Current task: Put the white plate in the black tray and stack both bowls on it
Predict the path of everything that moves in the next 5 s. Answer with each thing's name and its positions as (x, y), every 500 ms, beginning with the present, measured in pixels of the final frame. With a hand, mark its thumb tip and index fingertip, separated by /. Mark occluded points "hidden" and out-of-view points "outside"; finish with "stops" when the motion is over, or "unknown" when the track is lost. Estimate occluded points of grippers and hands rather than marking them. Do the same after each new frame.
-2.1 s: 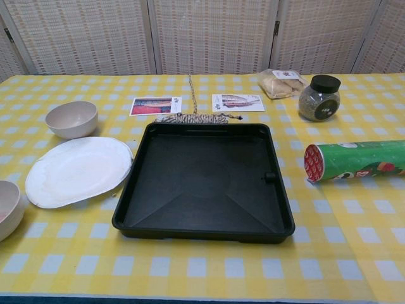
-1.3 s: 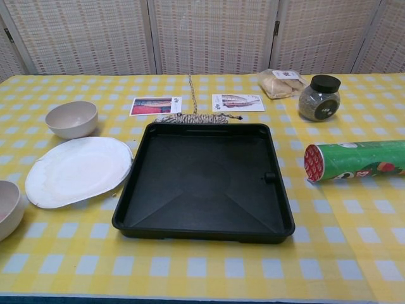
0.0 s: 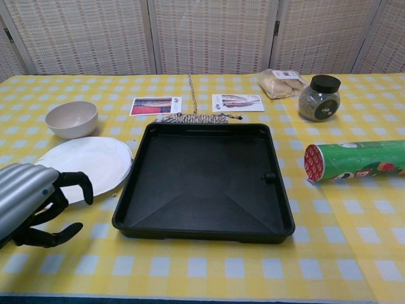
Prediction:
white paper plate: (80, 172) (80, 172) (80, 171) (80, 169) (83, 161) (98, 150) (140, 147) (176, 153) (202, 164) (200, 174) (199, 177)
silver robot hand with black fingers: (82, 225)/(90, 203) (80, 219)/(88, 196) (75, 207)/(82, 186) (72, 198)/(76, 184) (73, 184)/(72, 180) (80, 170)/(78, 167) (120, 170)/(118, 167) (159, 175)/(162, 171) (188, 182)/(195, 176) (162, 193)/(182, 139) (99, 197)/(121, 139)

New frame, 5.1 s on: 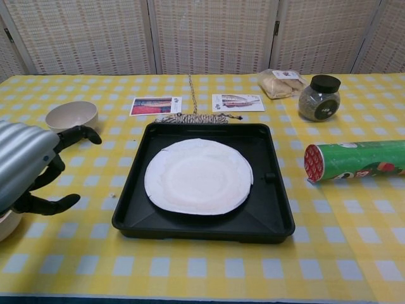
beige bowl with pink stain: (6, 210) (6, 210) (6, 210) (6, 209) (8, 191) (43, 159) (88, 131) (140, 132) (181, 152) (191, 158) (202, 161)
silver robot hand with black fingers: (79, 197)/(100, 143) (19, 218)/(36, 170) (0, 227)/(8, 194) outside outside outside (63, 164)/(61, 159) (115, 160)/(115, 155) (154, 176)/(155, 171) (163, 175)/(167, 169) (171, 171)/(178, 164)

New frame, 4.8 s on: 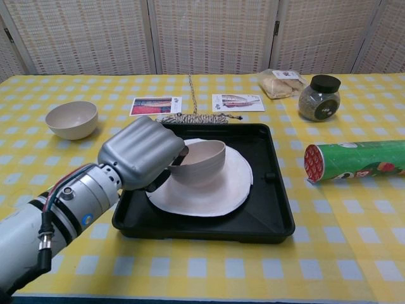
beige bowl with pink stain: (196, 163) (211, 160) stops
plain beige bowl: (72, 120) (72, 120) (72, 120) (72, 120) (72, 120) (72, 120) (77, 110) (95, 110) (144, 113) (194, 125) (208, 136)
silver robot hand with black fingers: (169, 172)/(174, 166) (174, 171)/(184, 161) (100, 121)/(109, 107) (47, 116)/(50, 99) (63, 134)/(65, 118) (65, 135)/(67, 122) (71, 130)/(70, 121) (83, 128)/(83, 118) (121, 134)/(122, 124) (172, 148)/(175, 137) (185, 155)/(188, 146)

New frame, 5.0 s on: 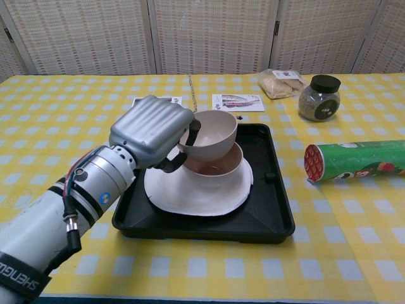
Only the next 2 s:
plain beige bowl: (208, 136) (213, 151) stops
silver robot hand with black fingers: (185, 155)/(188, 146) (189, 165)/(193, 155) (165, 156)/(185, 121) (68, 121)/(86, 78) outside

